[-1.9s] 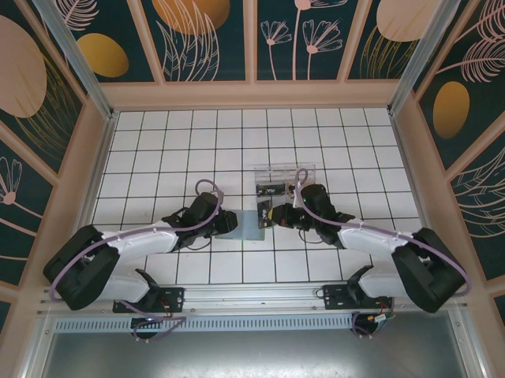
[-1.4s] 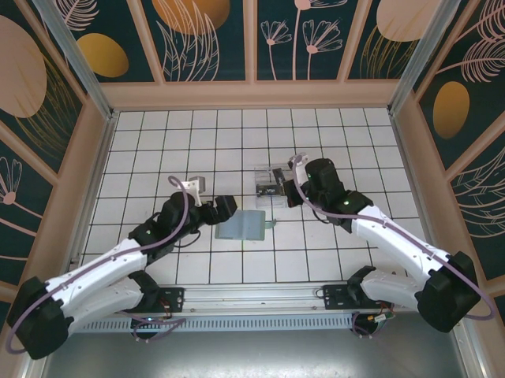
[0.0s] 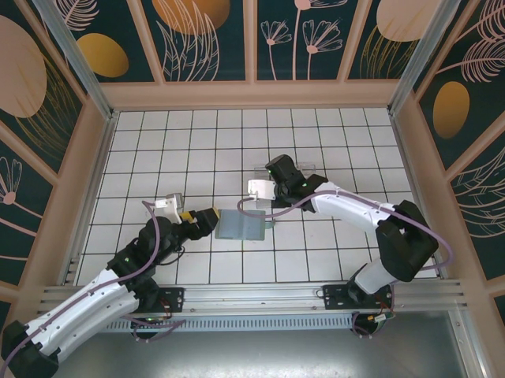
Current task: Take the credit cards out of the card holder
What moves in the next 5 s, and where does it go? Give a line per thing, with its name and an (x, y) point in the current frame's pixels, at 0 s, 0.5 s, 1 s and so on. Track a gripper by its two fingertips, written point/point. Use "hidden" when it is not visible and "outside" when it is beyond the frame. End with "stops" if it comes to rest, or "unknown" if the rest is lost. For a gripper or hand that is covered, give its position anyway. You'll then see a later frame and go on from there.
robot's left gripper: (194, 210)/(213, 205) (194, 211)/(213, 206) (194, 212)/(213, 207) (194, 215)/(214, 209) (204, 226)/(224, 220) (217, 220)/(234, 215) (220, 219)/(237, 214) (218, 218)/(235, 212) (220, 219)/(237, 213) (228, 219)/(243, 213) (237, 217)/(251, 212)
robot's right gripper: (271, 184)/(271, 184) (272, 184)/(272, 183) (271, 185)/(271, 177) (267, 174)/(270, 165) (265, 201)/(268, 199) (263, 221)/(265, 220) (261, 221)/(263, 220) (258, 219)/(260, 218) stops

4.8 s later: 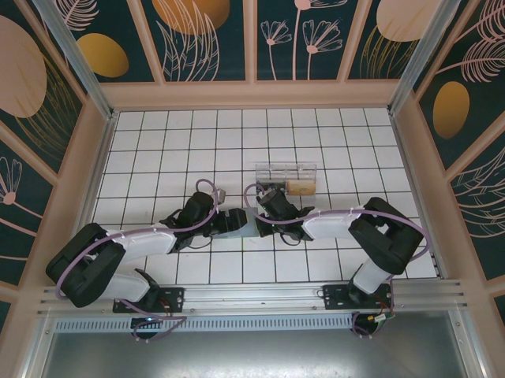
robot's left gripper: (233, 218)/(247, 213) (234, 211)/(248, 207) (215, 218)/(234, 213) (222, 219)/(240, 213) (230, 219)/(248, 213) (230, 215)/(249, 210) (213, 212)/(234, 205) (215, 221)/(236, 214) (224, 219)/(243, 213) (222, 219)/(241, 212) (218, 214)/(225, 211)
robot's right gripper: (257, 218)/(258, 218) (257, 218)/(258, 218) (257, 218)/(258, 218) (257, 218)/(258, 218) (257, 218)/(258, 218) (257, 218)/(258, 218) (257, 218)/(258, 218) (257, 218)/(258, 218) (257, 218)/(258, 218) (257, 218)/(258, 218) (246, 212)/(249, 211)

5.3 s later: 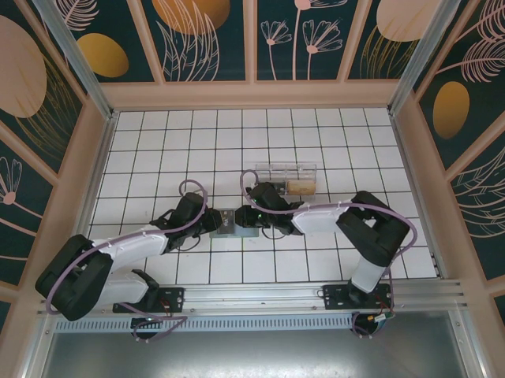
black VIP credit card: (226, 222) (226, 221) (226, 220) (241, 222) (253, 201) (261, 189) hidden hidden hidden hidden hidden
robot's left gripper: (216, 215)/(220, 213) (217, 218)/(219, 217) (217, 218)/(219, 217) (218, 218)/(220, 218) (216, 218)/(221, 217) (202, 203)/(222, 195) (190, 202)/(208, 194) (188, 206)/(206, 198) (188, 207)/(206, 200) stops
robot's right gripper: (234, 213)/(237, 213) (229, 216)/(233, 217) (232, 215)/(232, 215) (247, 217)/(247, 217) (262, 208)/(262, 208) (268, 177)/(268, 177) (267, 180)/(267, 179) (269, 184)/(269, 184) (273, 183)/(273, 183) (269, 181)/(269, 181) (269, 178)/(269, 178)

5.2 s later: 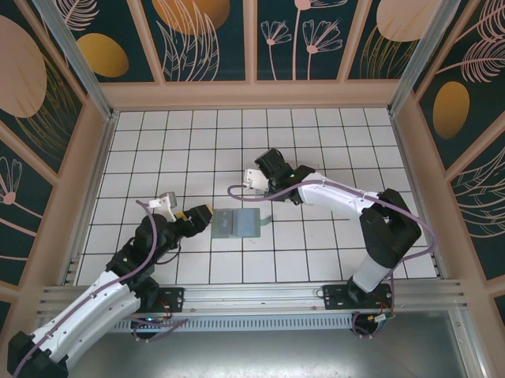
robot's left gripper: (188, 210)/(206, 202) (188, 210)/(206, 202) (191, 217)/(210, 209) (204, 224)/(219, 216) (211, 223)/(226, 215) (215, 224)/(230, 215) (215, 223)/(231, 215) (221, 221)/(236, 213) (226, 217)/(240, 210) (242, 213)/(255, 206) (239, 211)/(253, 204)
robot's right gripper: (270, 178)/(270, 177) (271, 176)/(273, 167) (265, 165)/(270, 159) (254, 206)/(258, 204) (253, 216)/(253, 216) (252, 215)/(252, 215) (252, 215)/(252, 215) (252, 215)/(252, 215) (251, 215)/(251, 214) (263, 211)/(264, 211) (267, 206)/(267, 205)

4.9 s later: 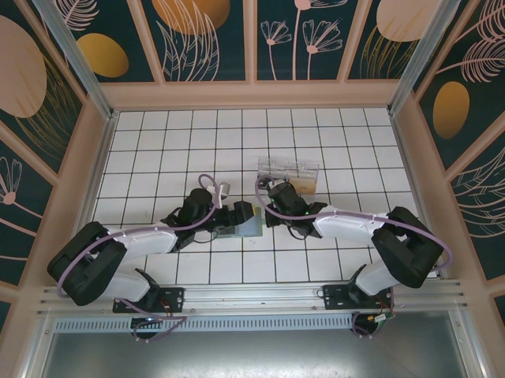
black VIP credit card: (226, 222) (226, 222) (226, 222) (226, 222) (227, 222) (228, 221) (228, 221) (229, 221) (230, 221) (235, 221) (241, 220)
robot's left gripper: (242, 212)/(256, 205) (215, 211)/(232, 203) (214, 218)/(228, 211) (213, 218)/(214, 218) (216, 219)/(216, 219) (218, 219)/(218, 219) (218, 219)/(218, 219) (219, 219)/(219, 218) stops
robot's right gripper: (268, 205)/(268, 205) (250, 208)/(250, 208) (247, 214)/(248, 213) (233, 211)/(234, 211) (230, 215)/(233, 216) (231, 216)/(235, 217) (234, 216)/(237, 217) (233, 217)/(236, 217) (235, 217)/(235, 217) (241, 216)/(241, 216) (249, 216)/(249, 216)

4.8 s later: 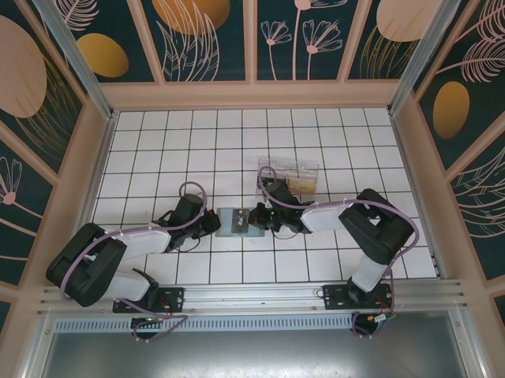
black VIP credit card: (240, 220) (241, 220) (241, 220) (240, 220) (247, 220) (263, 213) (273, 180) (268, 197) hidden hidden hidden
robot's left gripper: (219, 218)/(219, 218) (222, 213)/(227, 211) (232, 221)/(235, 220) (234, 220)/(236, 220) (234, 220)/(236, 220) (233, 220)/(235, 219) (220, 200)/(236, 193) (197, 200)/(214, 193) (194, 204)/(211, 198) (193, 206)/(210, 200) (192, 208)/(209, 201)
robot's right gripper: (247, 216)/(247, 216) (248, 215)/(248, 215) (248, 215)/(248, 215) (244, 215)/(246, 216) (252, 216)/(252, 216) (269, 210)/(269, 210) (278, 175)/(278, 175) (262, 179)/(263, 179) (267, 180)/(268, 180) stops

